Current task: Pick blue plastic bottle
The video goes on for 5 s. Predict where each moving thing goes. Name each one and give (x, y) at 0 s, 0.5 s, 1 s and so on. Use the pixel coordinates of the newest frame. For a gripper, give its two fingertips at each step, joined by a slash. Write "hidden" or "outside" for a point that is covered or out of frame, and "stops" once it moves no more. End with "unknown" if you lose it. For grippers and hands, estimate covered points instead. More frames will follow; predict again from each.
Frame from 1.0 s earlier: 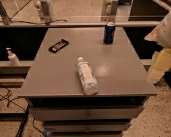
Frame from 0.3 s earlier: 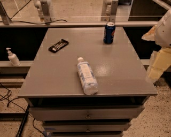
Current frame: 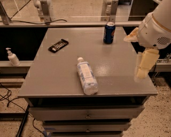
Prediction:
clear plastic bottle with blue label: (87, 77) (87, 77) (87, 77) (87, 77) (87, 77) (87, 77) (87, 77) (86, 77) (88, 76) (89, 66) (90, 57)
robot gripper: (124, 40)/(136, 81) (104, 42)/(124, 81) (102, 42)/(125, 81) (96, 39)/(124, 78) (83, 45)/(116, 76) (72, 54)/(107, 75) (73, 63)/(102, 76) (74, 71)/(96, 77) (77, 74)/(96, 76) (78, 63)/(97, 69) (80, 53)/(99, 61)

